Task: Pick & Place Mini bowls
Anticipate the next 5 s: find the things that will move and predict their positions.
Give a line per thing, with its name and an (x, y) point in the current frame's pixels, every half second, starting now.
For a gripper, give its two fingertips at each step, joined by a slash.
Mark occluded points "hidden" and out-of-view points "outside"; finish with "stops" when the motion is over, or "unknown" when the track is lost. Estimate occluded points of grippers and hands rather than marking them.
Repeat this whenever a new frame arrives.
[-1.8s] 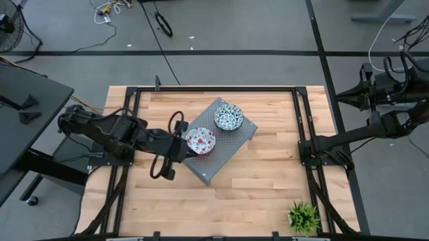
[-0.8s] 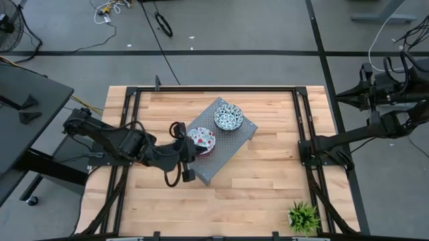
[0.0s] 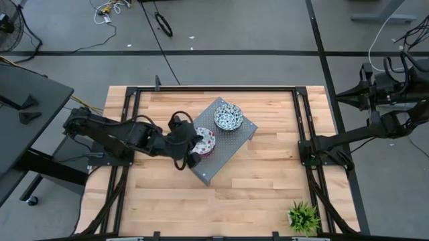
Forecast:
robot's left gripper: (203, 138)/(203, 138) (203, 144)/(203, 144) (203, 148)/(203, 148) (200, 147)/(200, 147) (203, 143)/(203, 143) (205, 146)/(205, 146) (198, 131)/(198, 131) (181, 115)/(181, 115) (170, 115)/(170, 115) (168, 121)/(168, 121) (166, 130)/(166, 130)

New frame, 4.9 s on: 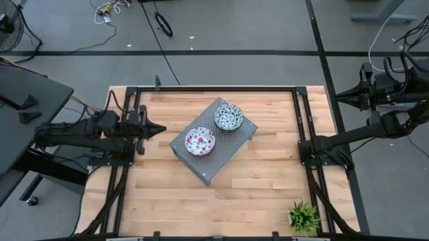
robot's left gripper: (166, 128)/(166, 128) (164, 135)/(164, 135) (160, 137)/(160, 137) (163, 142)/(163, 142) (165, 145)/(165, 145) (166, 148)/(166, 148) (166, 145)/(166, 147) stops

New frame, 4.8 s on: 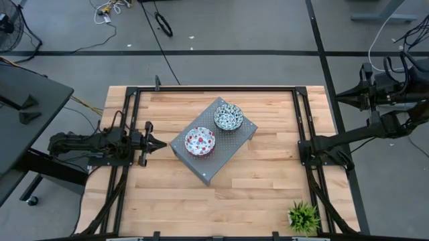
robot's right gripper: (333, 99)/(333, 98) (333, 98)/(333, 97) (336, 90)/(336, 89) (343, 79)/(342, 77) (324, 79)/(324, 79) (289, 97)/(289, 97) (276, 113)/(276, 113) (269, 123)/(269, 123) (265, 131)/(265, 131) (270, 133)/(270, 133) (271, 136)/(271, 136)

